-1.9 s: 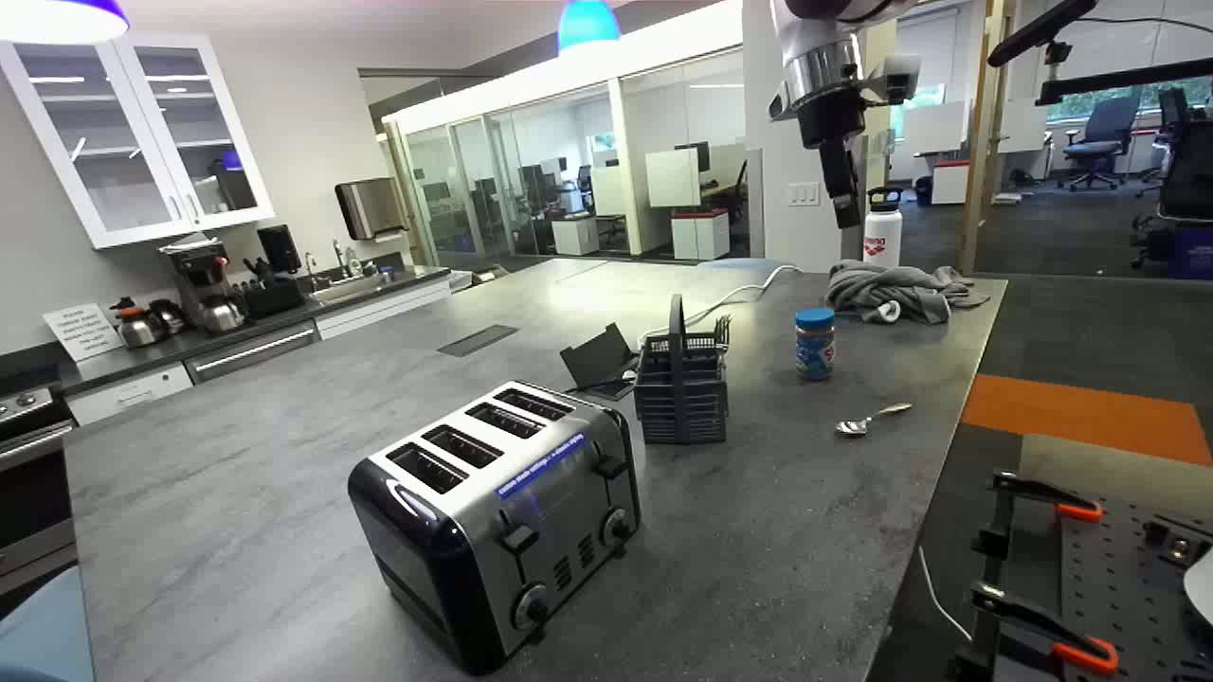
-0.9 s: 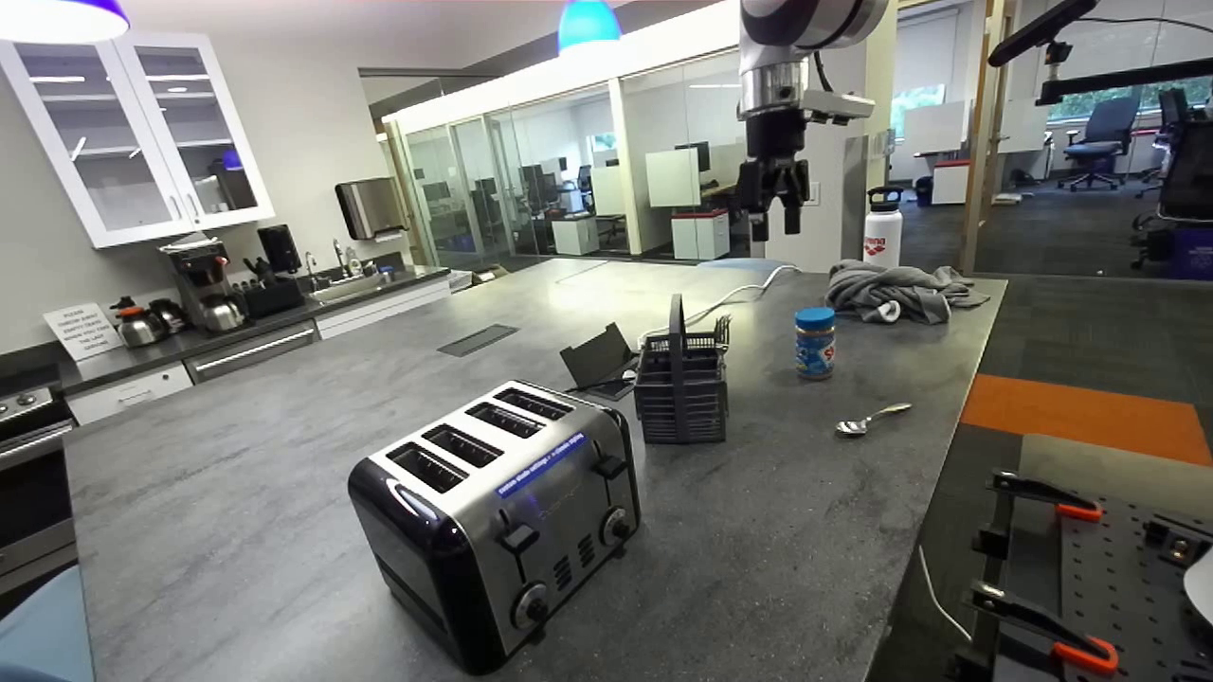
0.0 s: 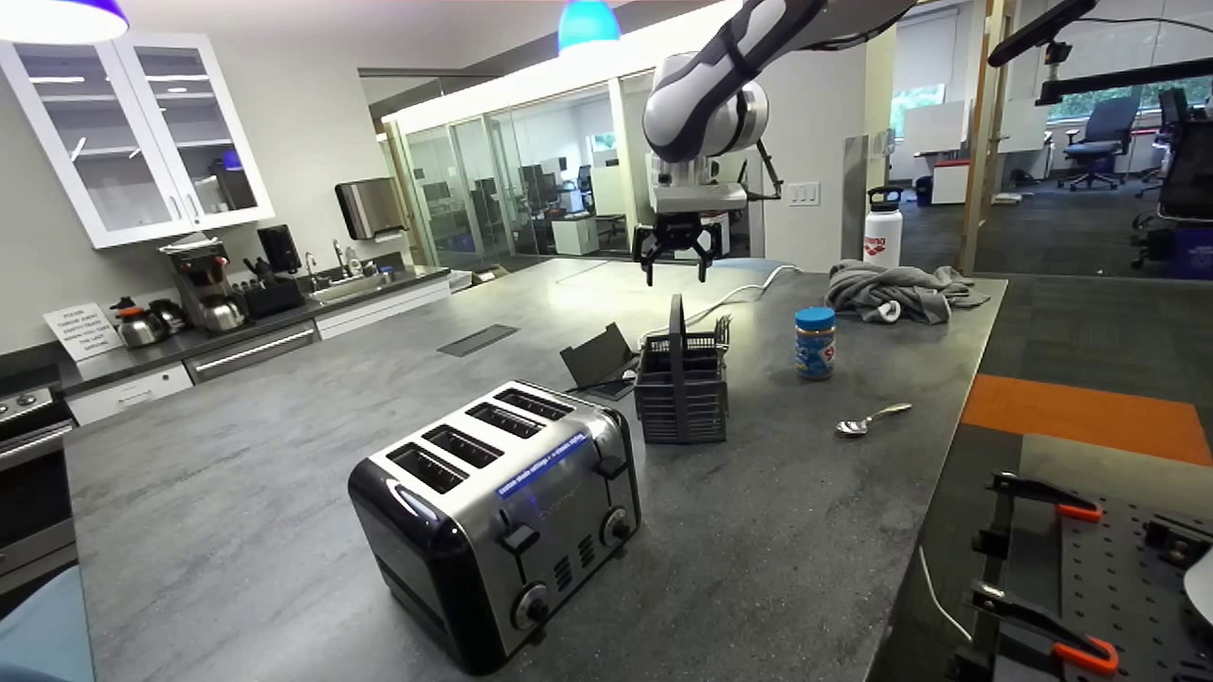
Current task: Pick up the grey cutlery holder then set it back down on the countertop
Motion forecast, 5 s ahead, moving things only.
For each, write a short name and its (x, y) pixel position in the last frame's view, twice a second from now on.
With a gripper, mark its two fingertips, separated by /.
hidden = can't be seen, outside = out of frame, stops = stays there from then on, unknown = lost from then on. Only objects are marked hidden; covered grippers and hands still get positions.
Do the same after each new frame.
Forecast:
grey cutlery holder: (680, 383) (680, 383) (680, 383) (680, 383) (679, 383) (672, 383) (660, 376) (651, 364) (652, 360) (661, 371) (679, 366)
gripper: (699, 281)/(652, 284) (693, 299)/(645, 301) (693, 297)/(644, 299) (692, 306)/(644, 308) (680, 320)/(650, 321) (665, 324)/(659, 324) (658, 319)/(653, 319) (655, 300)/(650, 300) (658, 297)/(652, 296) (665, 312)/(660, 311) (681, 307)/(676, 305)

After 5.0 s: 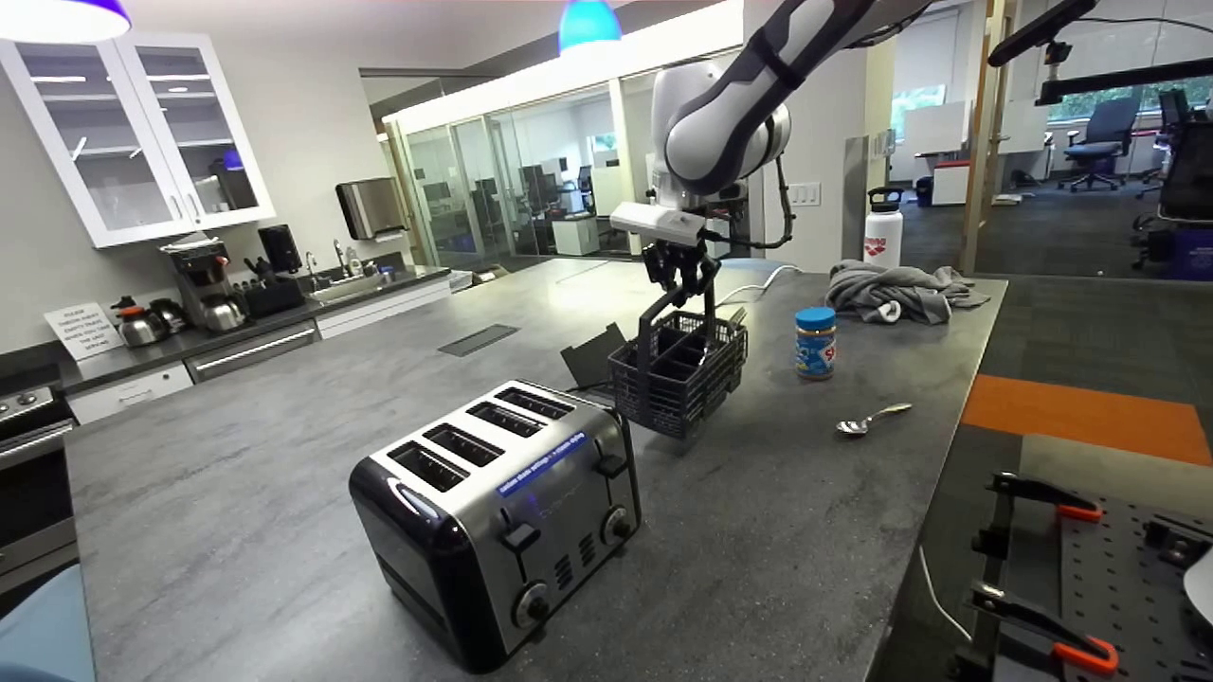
grey cutlery holder: (679, 366) (693, 356) (697, 358) (714, 350) (733, 340) (758, 328) (759, 333) (753, 343) (747, 352) (731, 364) (716, 377)
gripper: (681, 307)/(676, 305) (698, 288)/(694, 286) (701, 297)/(697, 294) (713, 288)/(711, 285) (729, 279)/(728, 277) (752, 269)/(754, 266) (765, 266)/(766, 264) (766, 281)/(767, 278) (748, 295)/(750, 293) (715, 305)/(717, 304) (695, 314)/(698, 312)

